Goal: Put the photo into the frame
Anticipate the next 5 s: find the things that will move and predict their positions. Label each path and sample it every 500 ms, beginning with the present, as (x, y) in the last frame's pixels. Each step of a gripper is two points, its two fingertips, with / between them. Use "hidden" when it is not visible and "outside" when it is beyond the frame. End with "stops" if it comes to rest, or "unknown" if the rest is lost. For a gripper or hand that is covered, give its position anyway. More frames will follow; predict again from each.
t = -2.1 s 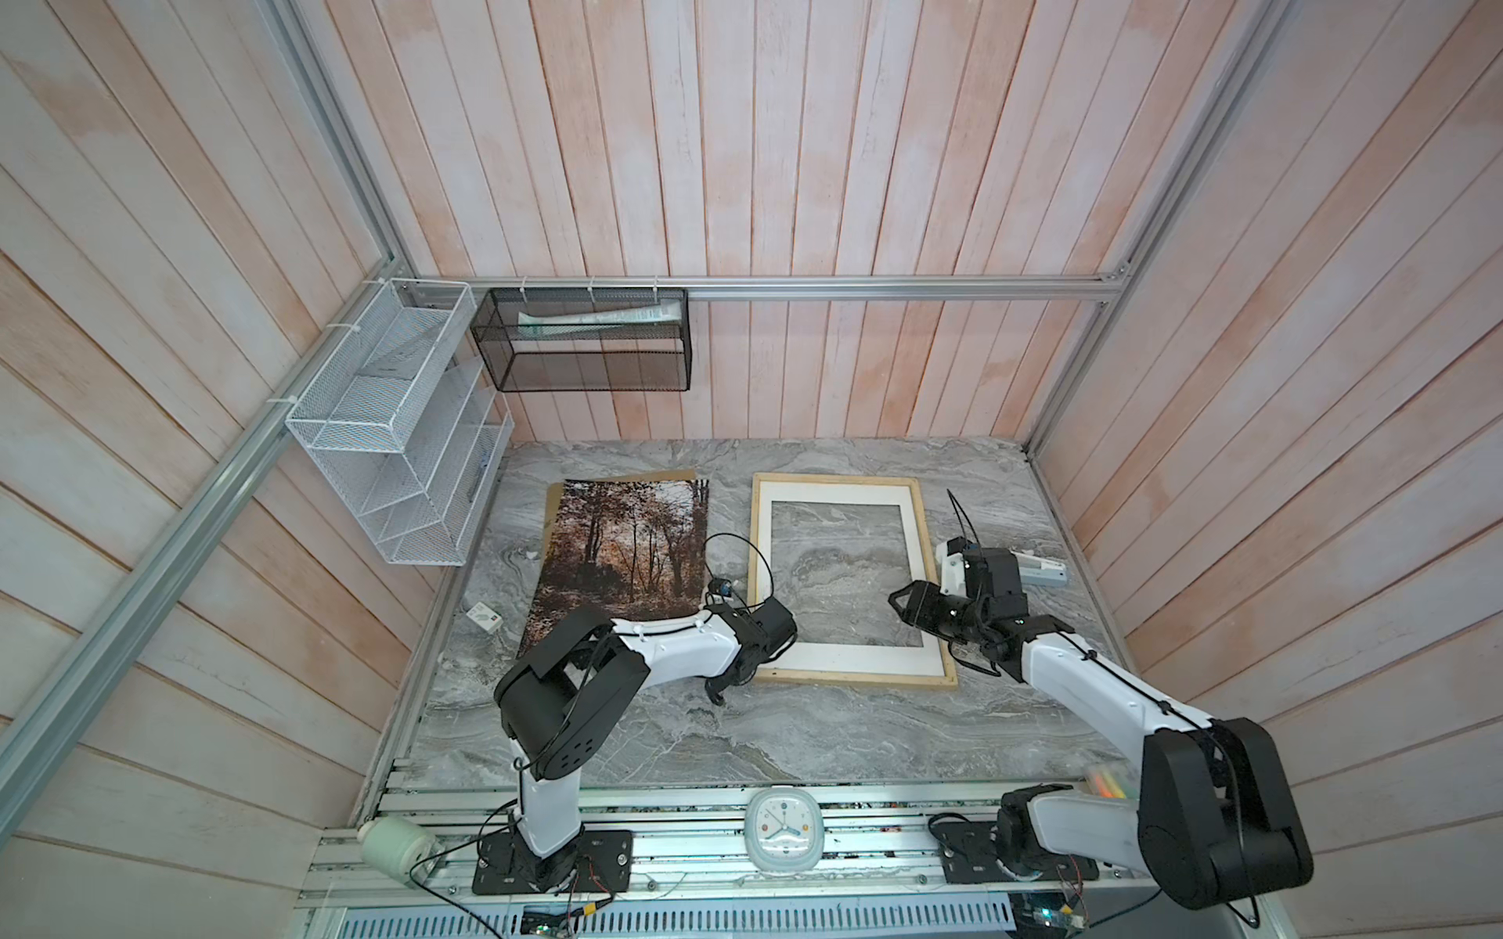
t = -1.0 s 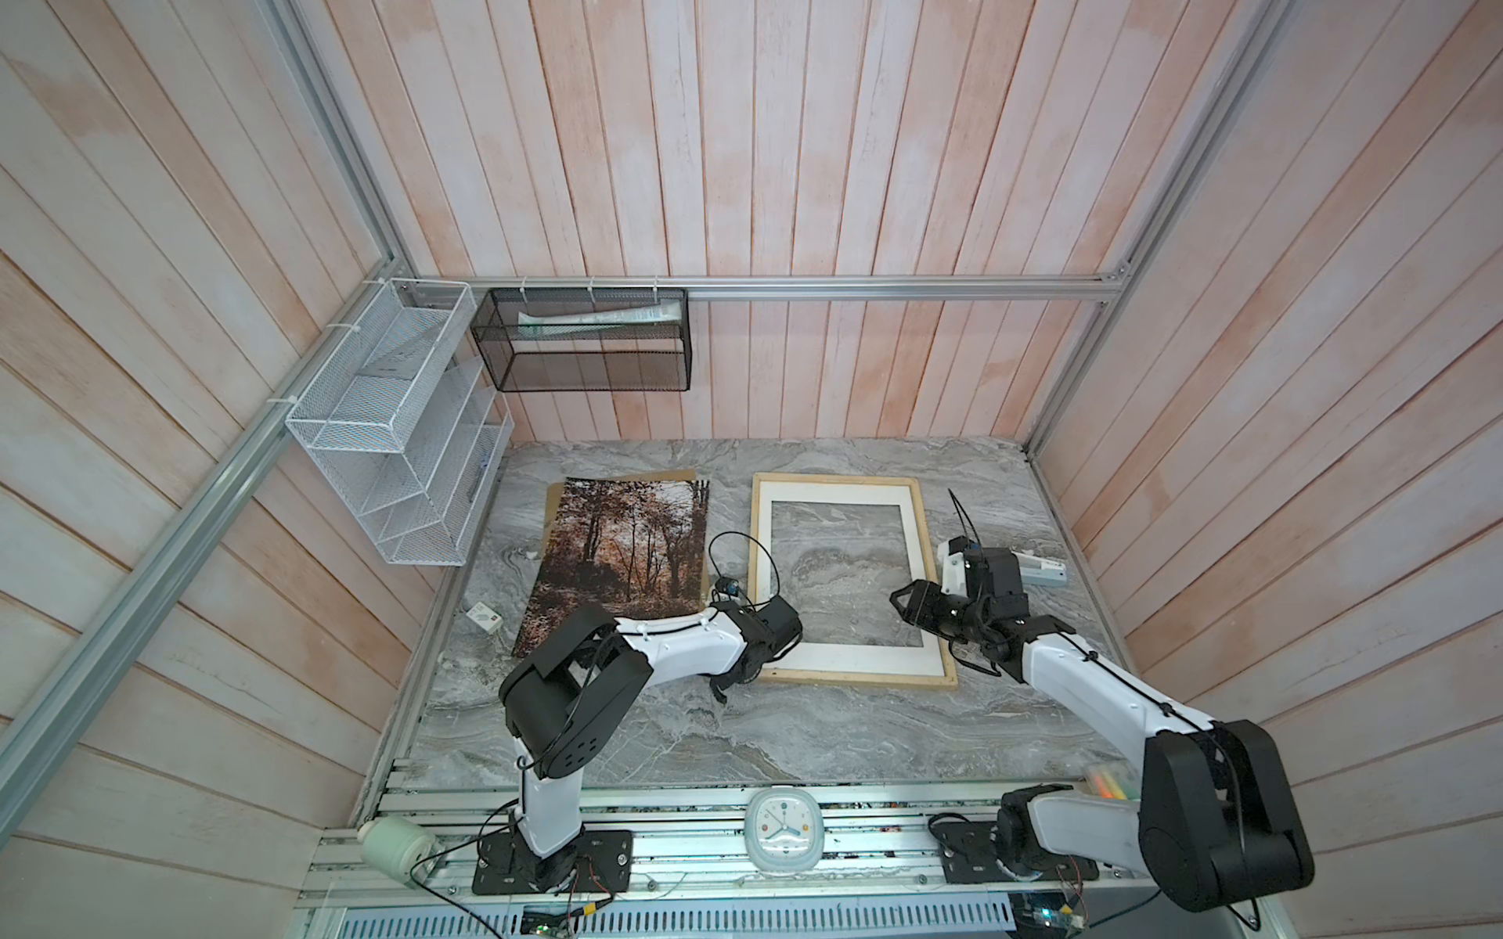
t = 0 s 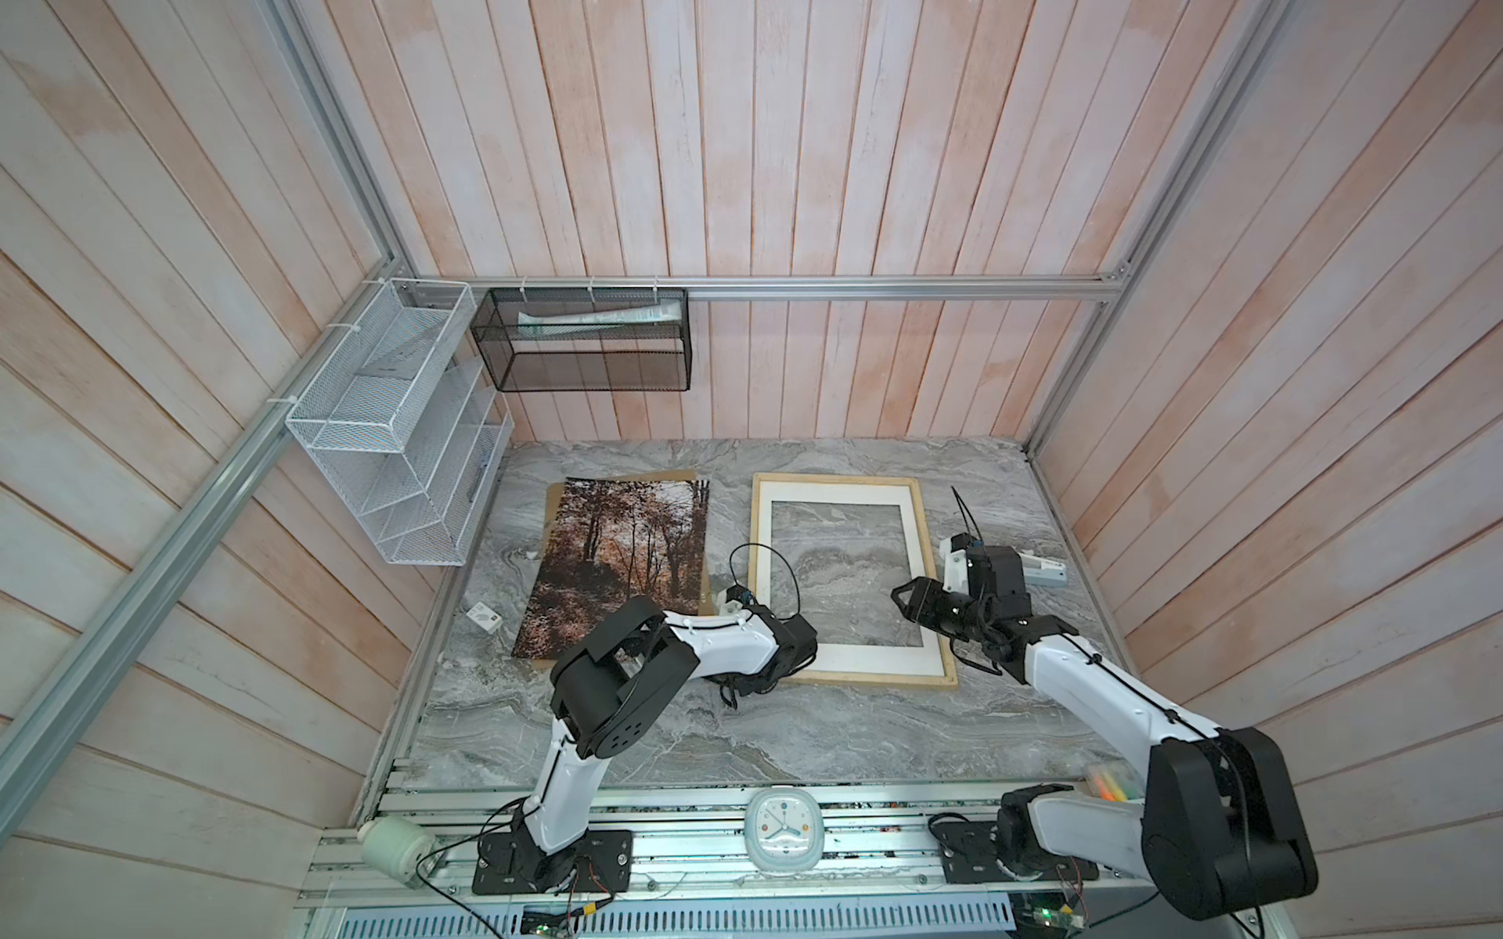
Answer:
autumn forest photo: (615, 566) (615, 566) (615, 566) (618, 567) (631, 571) stops
robot's left gripper: (680, 648)/(694, 654) (685, 651)/(693, 654) (691, 654)/(693, 654) (692, 654)/(693, 654) (720, 655)/(720, 655) stops
robot's right gripper: (894, 593)/(915, 602) (894, 593)/(915, 602) (894, 593)/(915, 602) (895, 592)/(915, 601) (890, 588)/(909, 597) (827, 585)/(844, 593) (761, 553)/(775, 561) (725, 546)/(739, 554) (710, 556)/(724, 564) (706, 556)/(713, 560) (708, 557)/(708, 557)

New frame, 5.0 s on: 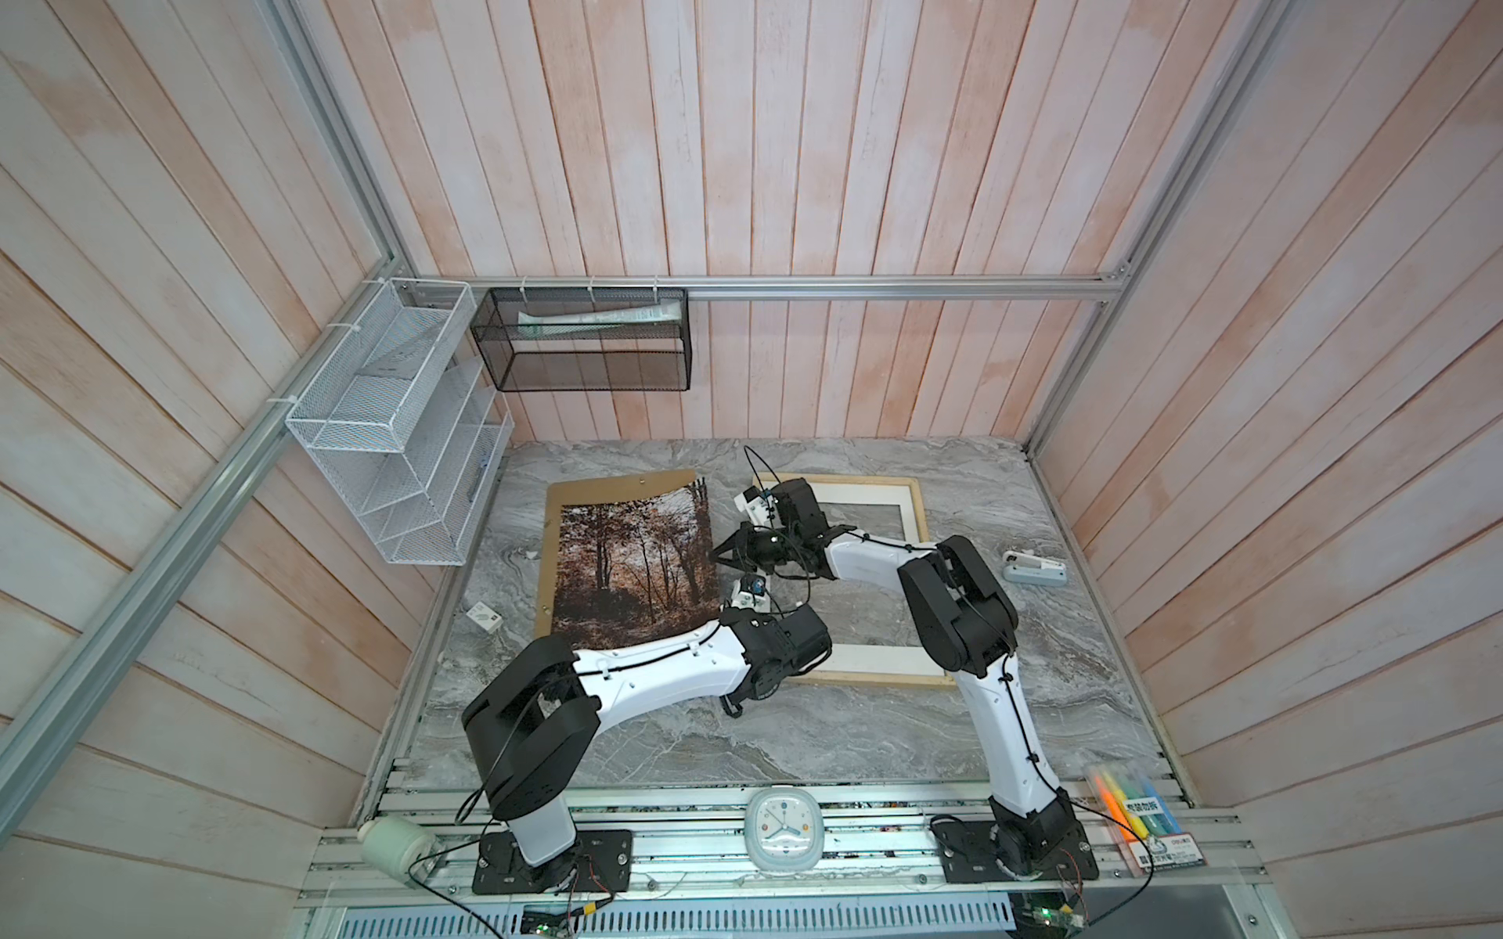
autumn forest photo: (634, 577) (652, 575) (670, 572) (686, 568) (696, 566) (702, 566) (709, 568) (716, 561) (768, 523) (869, 479) (862, 487)
robot's left gripper: (715, 646)/(722, 648) (666, 626)/(697, 629) (645, 624)/(678, 625) (699, 602)/(733, 607) (733, 600)/(766, 609) (738, 596)/(759, 601) (746, 597)/(748, 597) (745, 586)/(746, 586) (772, 551)/(773, 551) (879, 499)/(880, 499) (785, 503)/(785, 503)
robot's right gripper: (708, 557)/(708, 557) (713, 555)/(713, 555) (733, 550)/(733, 550) (763, 557)/(763, 557) (763, 547)/(763, 547) (770, 547)/(770, 547) (770, 548)/(771, 549) (816, 509)/(828, 519) (914, 542)/(928, 558) (926, 560)/(940, 577) (957, 560)/(971, 577)

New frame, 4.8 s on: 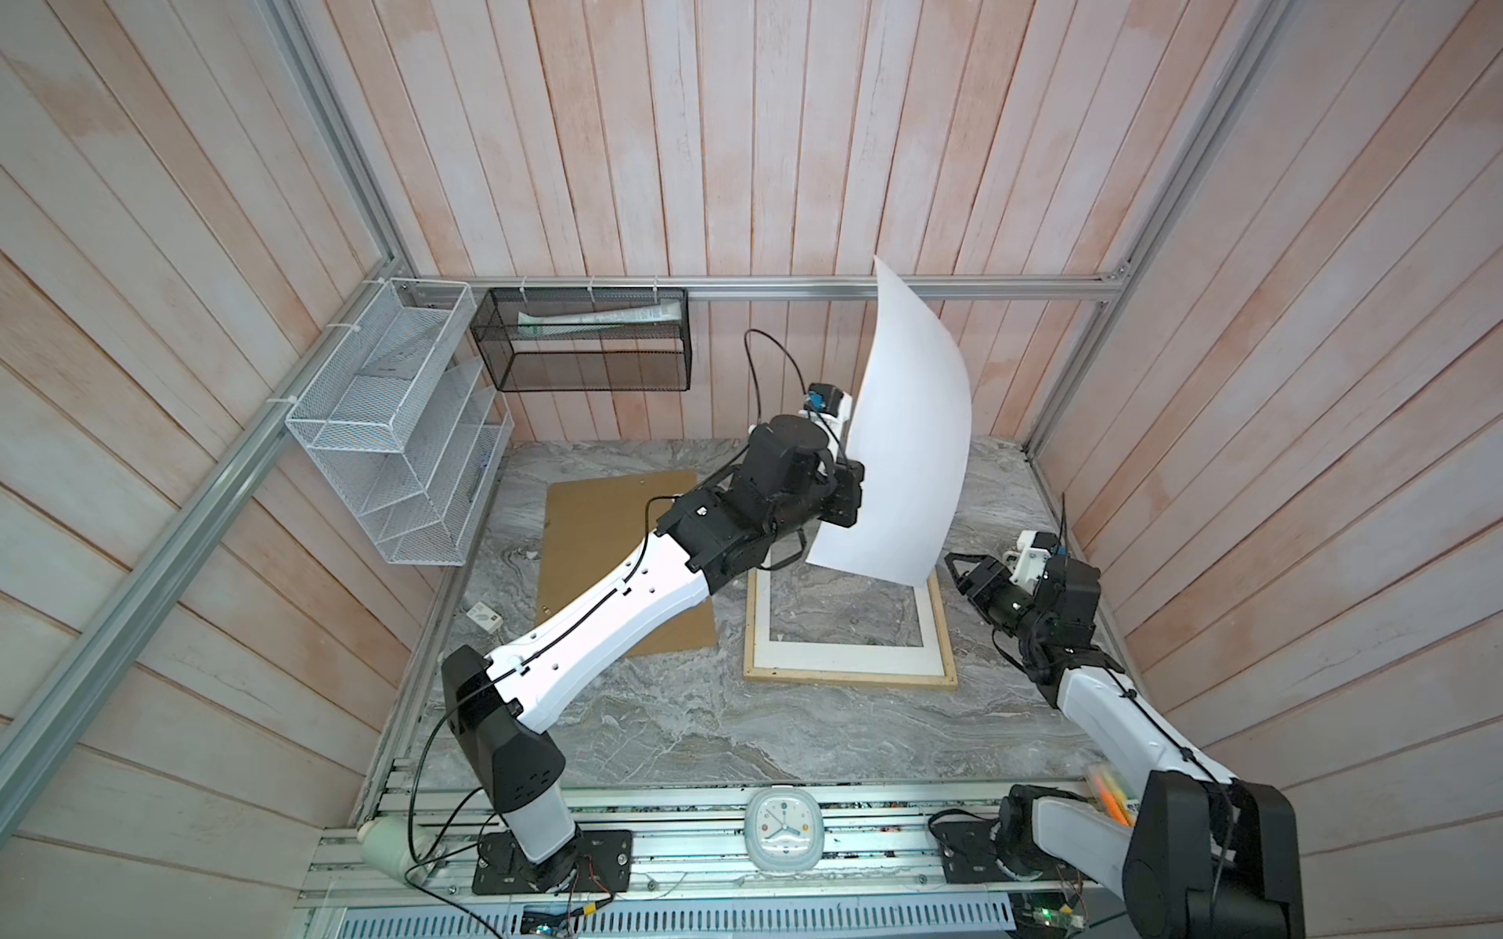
autumn forest photo: (904, 448) (798, 545) (777, 552) (754, 554) (749, 554) (749, 552) (780, 537) (826, 546) (847, 560) (846, 567) (845, 573)
robot's left gripper: (856, 467)/(857, 467) (760, 548)/(761, 548) (726, 564)/(726, 564) (693, 576)/(693, 576) (689, 579)/(689, 579) (689, 578)/(690, 578) (710, 562)/(710, 562) (774, 566)/(774, 566) (783, 581)/(783, 581) (773, 586)/(782, 587) (758, 587)/(776, 589)
robot's right gripper: (950, 557)/(964, 574) (955, 566)/(970, 583) (889, 575)/(907, 589) (833, 594)/(851, 605) (817, 592)/(832, 603) (816, 593)/(818, 595) (833, 581)/(833, 581) (919, 610)/(919, 610) (923, 635)/(923, 635) stops

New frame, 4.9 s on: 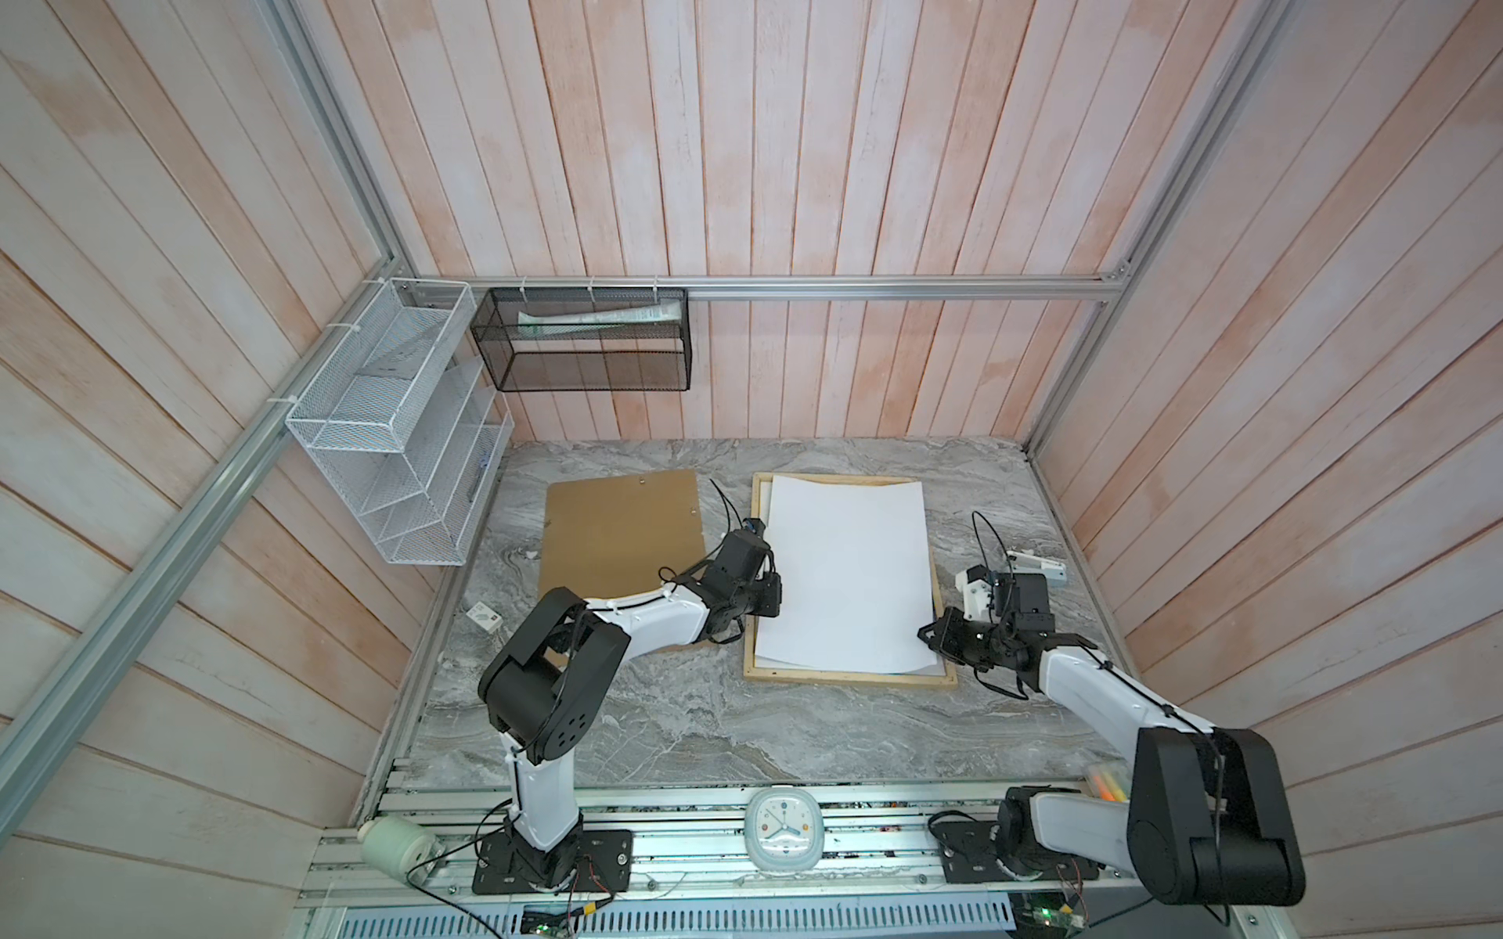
robot's left gripper: (763, 586)/(780, 588) (711, 570)/(732, 569) (699, 573)/(721, 571) (698, 574)/(721, 572) (695, 577)/(718, 575) (711, 586)/(733, 584) (732, 609)/(753, 608) (742, 604)/(763, 604) (753, 593)/(773, 592) (685, 569)/(709, 565) (657, 608)/(679, 604)
robot's right gripper: (921, 633)/(921, 633) (920, 634)/(921, 635) (921, 624)/(921, 624) (916, 621)/(930, 627) (935, 607)/(958, 616) (932, 608)/(957, 619) (932, 606)/(955, 619) (939, 597)/(960, 611) (949, 587)/(970, 602) (954, 569)/(976, 583) (879, 585)/(901, 594)

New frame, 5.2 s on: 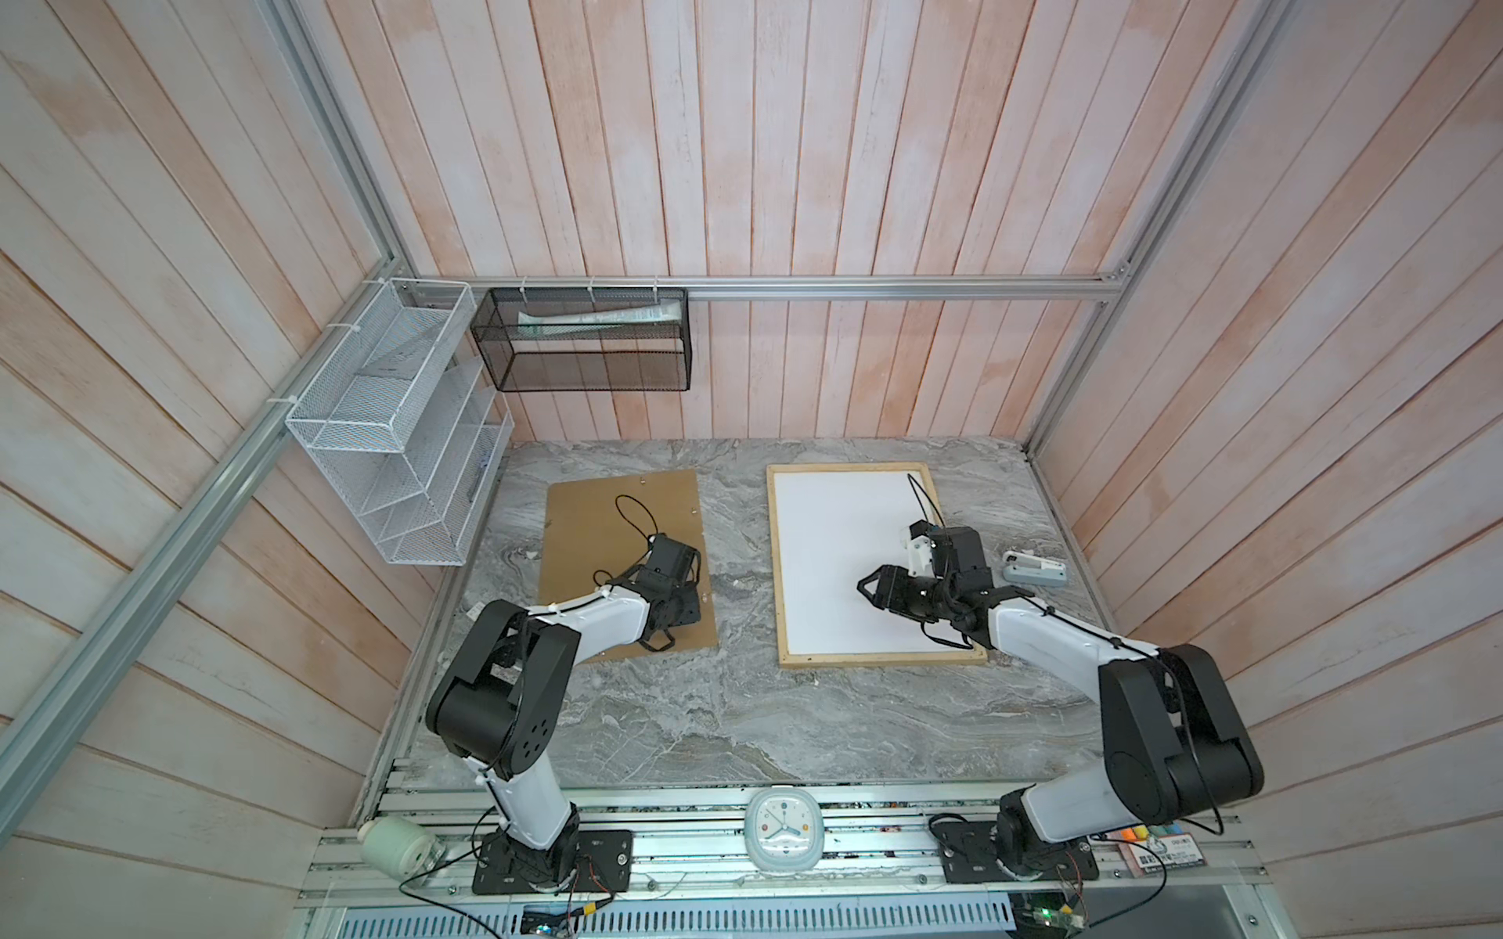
brown backing board: (622, 563) (646, 561) (647, 561) (648, 561) (648, 561) (648, 561) (650, 561) (658, 561) (666, 556) (683, 551) (714, 550)
robot's left gripper: (667, 608)/(689, 604) (707, 601)/(728, 598) (683, 598)/(708, 594) (588, 650)/(614, 636) (562, 658)/(592, 640) (566, 662)/(595, 643) (573, 652)/(600, 634) (575, 646)/(599, 629) (584, 645)/(609, 630) (600, 635)/(625, 623) (620, 625)/(645, 614)
robot's right gripper: (859, 585)/(881, 593) (776, 591)/(797, 594) (742, 594)/(764, 596) (731, 597)/(752, 598) (725, 601)/(746, 603) (725, 600)/(746, 602) (724, 601)/(745, 603) (728, 603)/(747, 606) (734, 590)/(753, 594) (750, 597)/(771, 601) (771, 604)/(791, 609)

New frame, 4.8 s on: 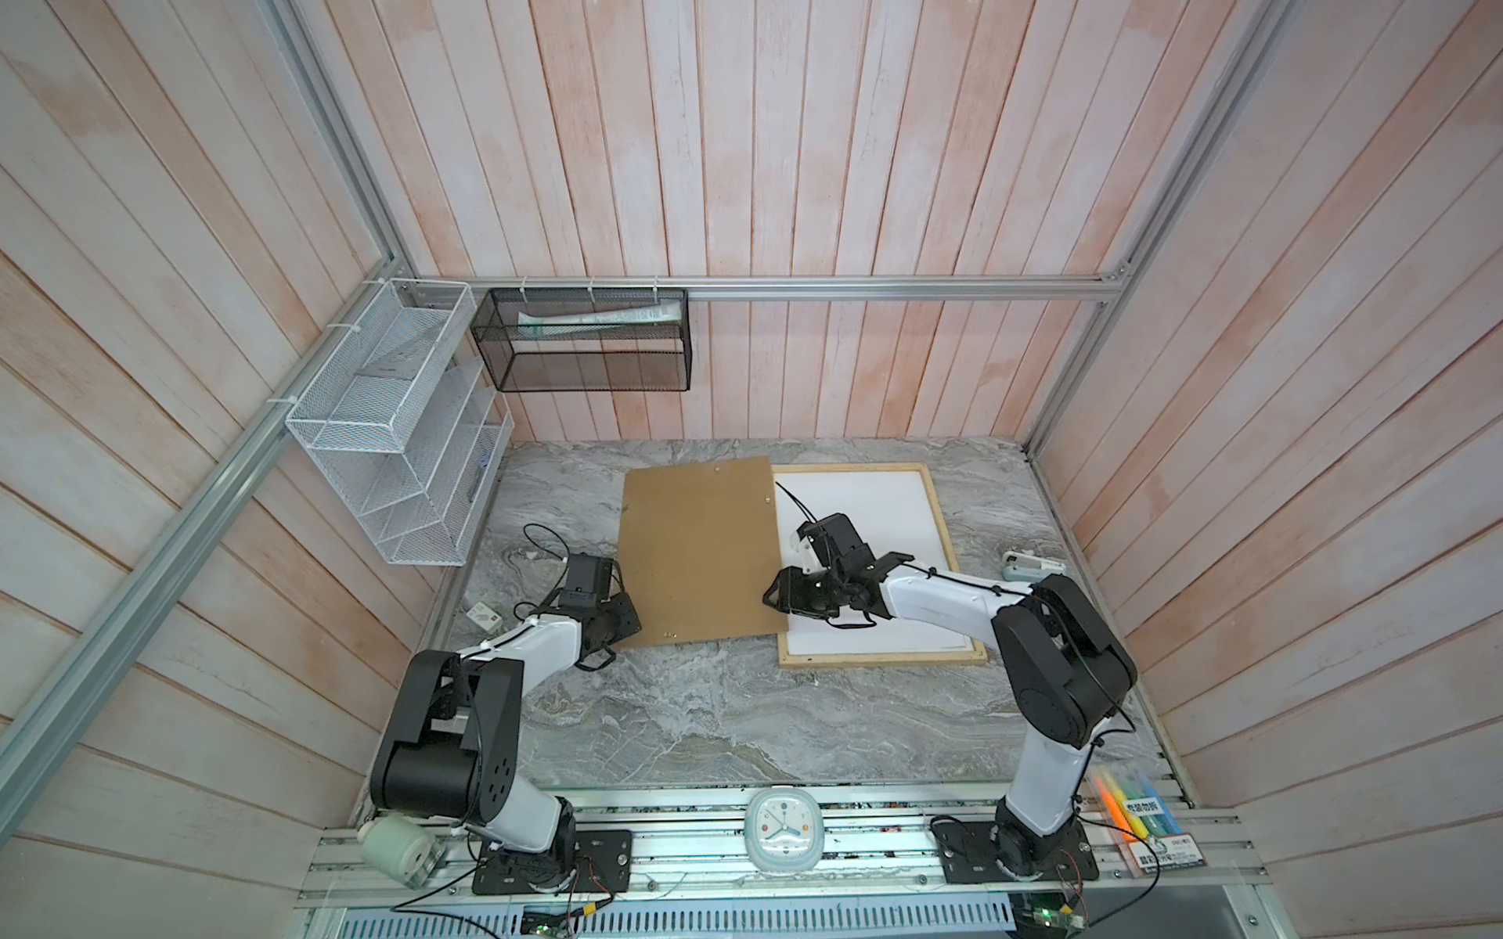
brown backing board: (700, 549) (735, 552) (751, 547) (751, 547) (754, 547) (754, 547) (752, 540) (757, 533) (806, 505) (883, 471) (925, 481)
robot's left gripper: (612, 628)/(637, 617) (638, 621)/(663, 612) (665, 625)/(688, 616) (672, 628)/(695, 620) (675, 629)/(698, 622) (677, 627)/(700, 619) (678, 626)/(701, 619) (678, 626)/(700, 619) (683, 616)/(705, 610) (731, 612)/(754, 610) (764, 601)/(787, 602)
robot's right gripper: (762, 599)/(782, 604) (791, 610)/(811, 615) (820, 594)/(840, 602) (827, 587)/(845, 596) (838, 582)/(856, 591) (833, 590)/(848, 598) (829, 582)/(835, 586) (829, 579)/(830, 580) (880, 560)/(880, 561) (974, 535)/(974, 535) (993, 548)/(993, 549)

